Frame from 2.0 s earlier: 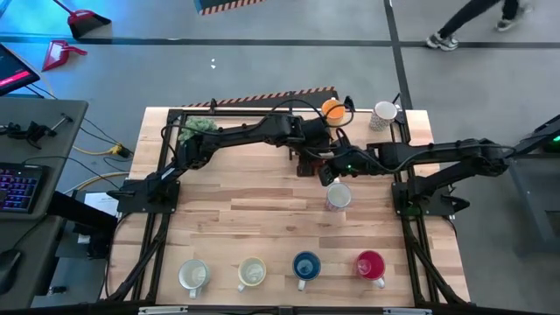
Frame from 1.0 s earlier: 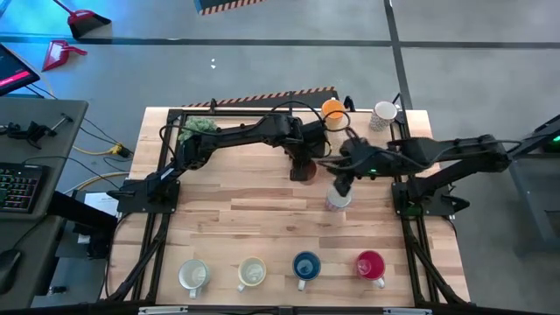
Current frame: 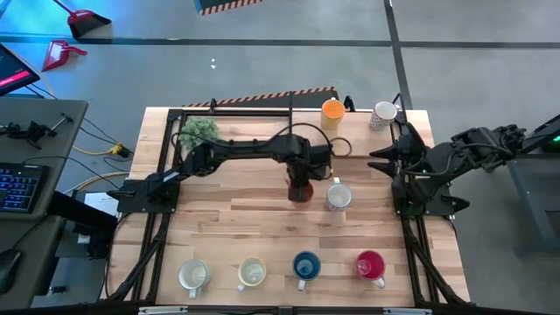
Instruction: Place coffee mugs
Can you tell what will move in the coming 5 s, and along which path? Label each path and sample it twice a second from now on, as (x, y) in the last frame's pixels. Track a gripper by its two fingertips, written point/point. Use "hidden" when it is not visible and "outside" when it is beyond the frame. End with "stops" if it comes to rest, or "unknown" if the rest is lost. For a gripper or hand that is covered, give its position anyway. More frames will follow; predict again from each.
robot's left gripper: (303, 183)/(303, 183) (307, 187)/(307, 187) (307, 184)/(307, 189) (300, 174)/(300, 182) (250, 168)/(250, 176) (239, 184)/(240, 190) (245, 195)/(245, 202) stops
robot's right gripper: (368, 163)/(370, 156) (368, 165)/(369, 158) (368, 167)/(369, 160) (366, 169)/(368, 162) (343, 173)/(345, 166) (331, 165)/(333, 158) (315, 173)/(318, 167) (310, 187)/(312, 181) (304, 188)/(304, 181) (300, 187)/(299, 181) (299, 190)/(298, 184)

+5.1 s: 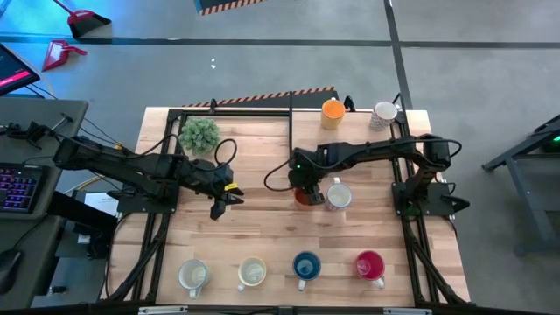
terracotta red mug: (305, 194) (300, 197) (301, 179) (304, 158) (304, 141) (305, 124) (305, 120) (306, 122) (306, 126) (305, 129) (304, 131)
robot's right gripper: (299, 191)/(297, 185) (296, 188)/(296, 188) (300, 180)/(300, 180) (307, 143)/(307, 142) (309, 128)/(309, 128) (309, 115)/(309, 115) (308, 106)/(308, 106) (308, 112)/(308, 112) (310, 117)/(310, 117) (307, 122)/(307, 122) (306, 121)/(306, 121)

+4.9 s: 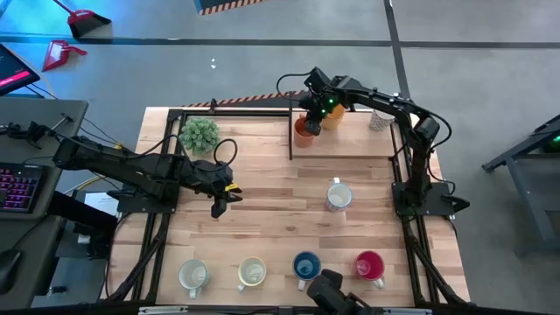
terracotta red mug: (304, 131) (304, 129) (304, 128) (304, 128) hidden (304, 128) (304, 123) (305, 121) stops
robot's right gripper: (306, 121)/(306, 121) (305, 116)/(306, 113) (307, 122)/(307, 120) (306, 140)/(306, 140) (303, 148)/(303, 148) (305, 142)/(305, 142) (305, 136)/(305, 136) (307, 133)/(307, 133) (305, 130)/(305, 130) (306, 133)/(306, 133) (310, 132)/(310, 132)

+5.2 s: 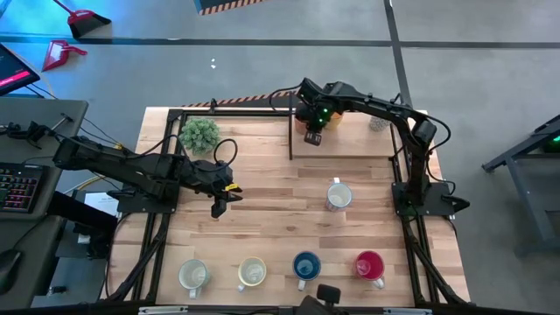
robot's right gripper: (308, 130)/(308, 130) (306, 130)/(306, 130) (306, 136)/(306, 136) (326, 123)/(326, 123) (348, 101)/(348, 101) (348, 106)/(348, 106) (348, 106)/(348, 106) (348, 107)/(348, 107) (350, 106)/(350, 106) (348, 108)/(348, 108) (346, 110)/(346, 110)

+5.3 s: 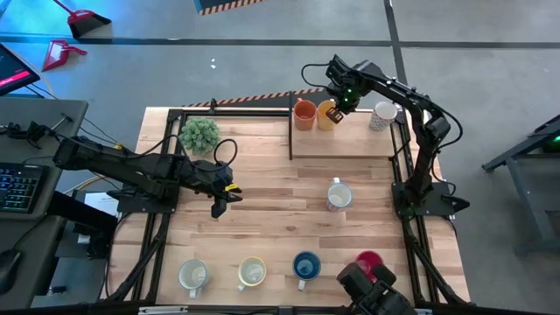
white mug with reddish pattern: (338, 196) (338, 196) (338, 196) (338, 196) (338, 196) (338, 196) (338, 196) (336, 193) (334, 191) (344, 175) (353, 142)
robot's right gripper: (343, 112)/(343, 112) (363, 122)/(363, 122) (360, 124)/(360, 124) (352, 160)/(352, 160) (350, 174)/(350, 174) (344, 177)/(344, 177) (340, 187)/(342, 182) (335, 191)/(336, 187) (335, 190)/(335, 189) (343, 166)/(343, 166) (355, 133)/(355, 133)

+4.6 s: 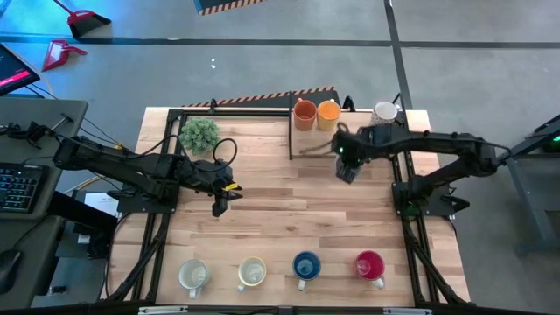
white mug with reddish pattern: (349, 168) (353, 136) (353, 124) (355, 118) stops
robot's right gripper: (345, 157)/(345, 157) (356, 129)/(356, 129) (355, 119)/(355, 119) (358, 113)/(358, 113) (358, 113)/(359, 113) (358, 112)/(360, 111) (359, 113)/(360, 111) (357, 112)/(358, 111) (357, 112)/(360, 108) (358, 111)/(362, 107) (359, 102)/(363, 99)

